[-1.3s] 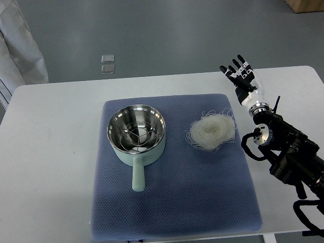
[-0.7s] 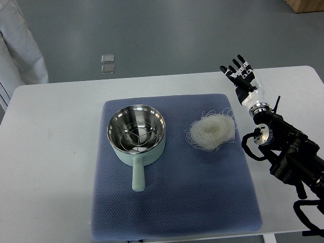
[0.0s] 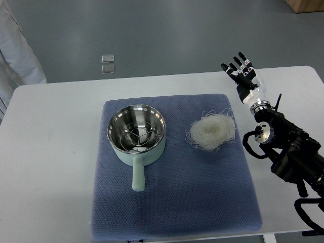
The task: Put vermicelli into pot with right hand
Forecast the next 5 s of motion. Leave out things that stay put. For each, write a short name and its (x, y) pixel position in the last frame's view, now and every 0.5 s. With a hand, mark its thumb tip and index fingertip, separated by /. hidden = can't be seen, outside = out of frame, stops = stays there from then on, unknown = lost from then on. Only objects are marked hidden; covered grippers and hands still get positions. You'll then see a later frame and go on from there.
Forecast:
white vermicelli bundle: (212, 131) (212, 131) (212, 131) (212, 131) (212, 131) (212, 131) (210, 132) (207, 128) (196, 95) (142, 91) (125, 118)
right robot hand: (222, 65)/(234, 58) (219, 73)/(223, 54) (216, 81)/(212, 51) (216, 94)/(204, 61) (222, 115)/(199, 90) (227, 137)/(194, 119) (225, 143)/(193, 128) (216, 135)/(195, 120) (203, 101)/(186, 83) (152, 95)/(130, 76) (134, 122)/(113, 103)

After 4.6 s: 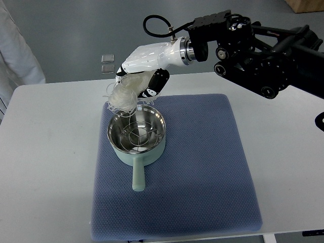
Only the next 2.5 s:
white vermicelli bundle: (130, 92) (124, 124) (126, 132) (131, 134) stops
right robot hand: (140, 96)/(117, 76) (133, 128)/(112, 110) (140, 137)/(106, 121) (137, 102)/(100, 70) (168, 91)/(153, 68) (200, 80)/(206, 66)

